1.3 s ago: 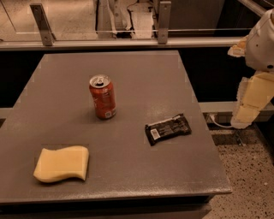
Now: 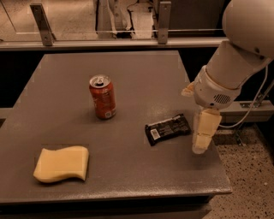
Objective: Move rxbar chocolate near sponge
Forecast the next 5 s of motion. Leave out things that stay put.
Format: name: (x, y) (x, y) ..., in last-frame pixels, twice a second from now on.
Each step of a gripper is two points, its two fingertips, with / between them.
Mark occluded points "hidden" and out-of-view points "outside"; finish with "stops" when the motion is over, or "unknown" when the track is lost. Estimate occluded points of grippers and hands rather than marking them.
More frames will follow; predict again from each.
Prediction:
black rxbar chocolate bar: (168, 129) (168, 129) (168, 129) (168, 130) (168, 134) (166, 134) (156, 127) (144, 126) (129, 137) (123, 148) (121, 152)
robot gripper: (198, 151)/(183, 93) (192, 155)/(177, 99) (185, 158)/(170, 105) (180, 157)/(166, 111) (178, 149)/(168, 118) (173, 141)/(167, 120) (163, 135)/(158, 113) (151, 134)/(146, 112) (135, 146)/(131, 124) (129, 158)/(126, 135) (126, 163)/(124, 139)

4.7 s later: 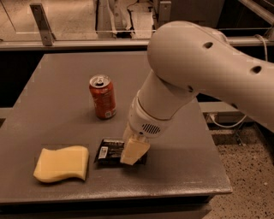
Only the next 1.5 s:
robot gripper: (126, 163)/(125, 139) (126, 163)/(124, 139) (126, 159)/(124, 136) (127, 175)/(127, 129)

